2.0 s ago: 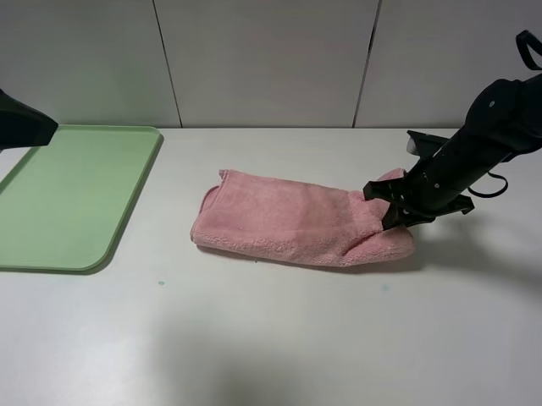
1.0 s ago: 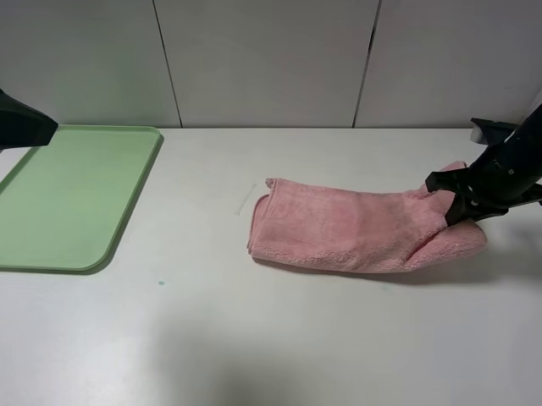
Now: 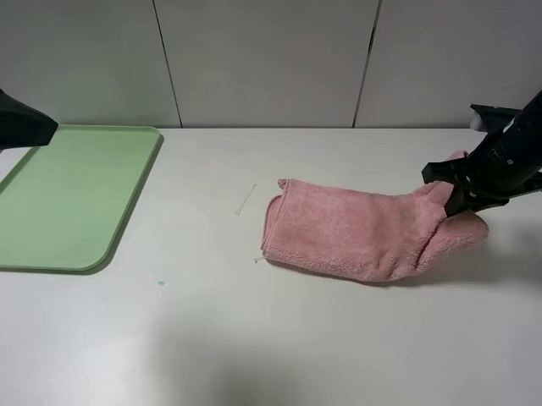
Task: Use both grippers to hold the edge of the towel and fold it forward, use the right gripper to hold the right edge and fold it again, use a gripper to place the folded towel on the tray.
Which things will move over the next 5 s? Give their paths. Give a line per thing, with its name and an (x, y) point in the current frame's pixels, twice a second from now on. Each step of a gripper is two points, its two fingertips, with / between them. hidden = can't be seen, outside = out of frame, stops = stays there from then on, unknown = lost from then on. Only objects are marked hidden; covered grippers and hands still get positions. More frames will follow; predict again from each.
pink towel: (371, 227) (352, 225) (334, 223) (323, 218) (320, 219) (317, 226) (315, 227) stops
right gripper: (444, 211)/(448, 216) (403, 205)/(407, 209) (362, 198)/(366, 202) (336, 191)/(340, 195) (320, 194)/(325, 198) (308, 213)/(312, 217) (286, 210)/(319, 212) (267, 203)/(323, 204) (250, 201)/(312, 201) (231, 202)/(297, 200) (244, 208)/(308, 195)

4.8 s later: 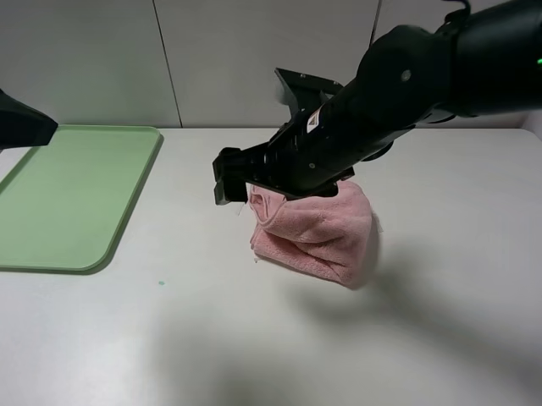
right gripper: (219, 203)/(288, 200) (284, 215)/(344, 190) outside outside outside outside outside outside outside outside outside

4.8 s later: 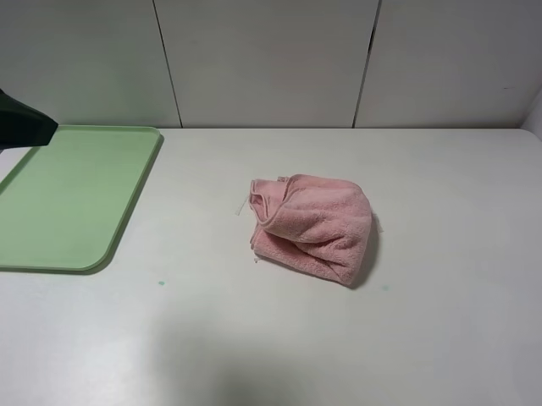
left gripper: (54, 135)/(0, 144) (54, 135)/(0, 144) (54, 135)/(0, 144) (71, 136)/(0, 144) (117, 140)/(22, 134) (199, 163)/(114, 159) (246, 190)/(174, 193) (274, 195)/(207, 200) (295, 211)/(230, 213) (288, 230)/(227, 227) (296, 234)/(238, 230)

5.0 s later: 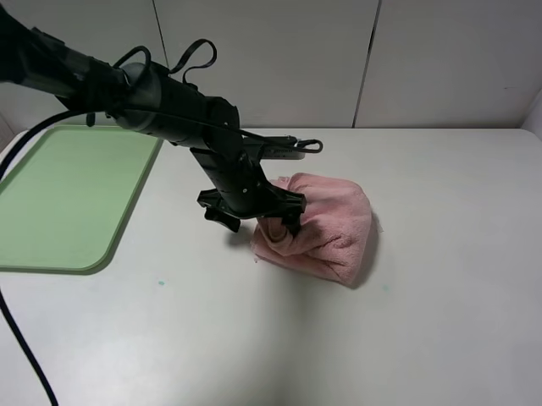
pink towel: (314, 228) (315, 227) (316, 225) (315, 224) (297, 218) (264, 205) (212, 198) (160, 185) (125, 182) (89, 187) (63, 198)
left gripper: (296, 234)/(238, 230) (290, 232)/(253, 229) (284, 230)/(269, 229) (282, 229)/(272, 228) (264, 217)/(254, 216) (233, 195)/(223, 194) (180, 188)/(171, 187) (130, 172)/(121, 172) (92, 172)/(83, 171) (55, 182)/(45, 182) (33, 196)/(16, 195)

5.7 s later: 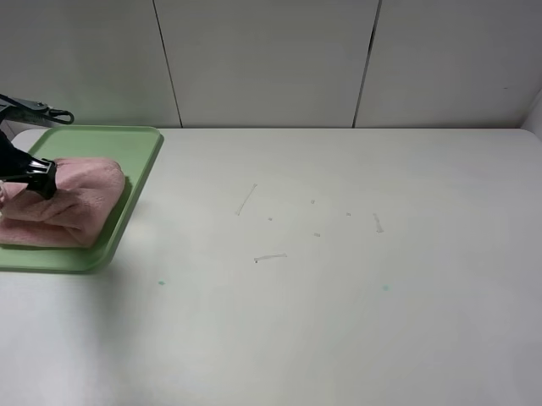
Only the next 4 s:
left gripper: (49, 198)/(0, 195) (43, 191)/(0, 188) (24, 171)/(0, 170) (8, 156)/(0, 156) outside outside outside outside outside

